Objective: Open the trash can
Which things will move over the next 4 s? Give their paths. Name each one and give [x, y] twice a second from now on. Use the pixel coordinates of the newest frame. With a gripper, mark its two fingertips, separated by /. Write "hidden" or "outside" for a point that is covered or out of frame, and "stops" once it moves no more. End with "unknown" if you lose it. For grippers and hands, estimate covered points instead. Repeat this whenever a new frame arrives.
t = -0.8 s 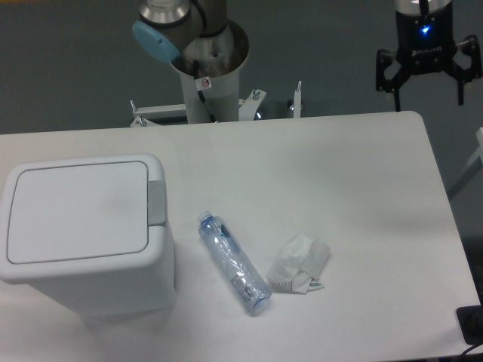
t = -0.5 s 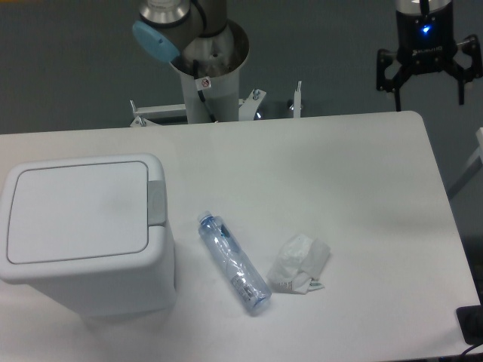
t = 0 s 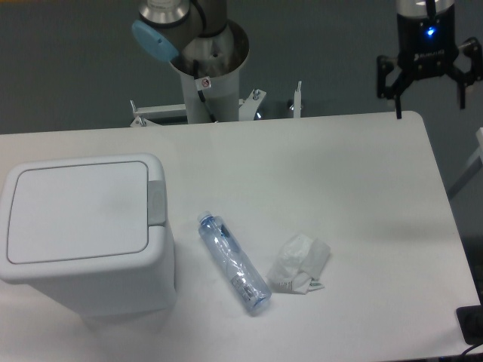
white trash can lid: [78, 212] [78, 212] [78, 212] [78, 212] [78, 212] [78, 212] [50, 200] [16, 194] [12, 198]
gripper: [461, 102]/[404, 112] [382, 156]/[325, 170] [243, 194]/[187, 201] [225, 199]/[171, 204] [214, 199]/[160, 204] [214, 202]/[161, 207] [215, 204]/[162, 209] [217, 205]/[163, 210] [324, 178]/[265, 186]

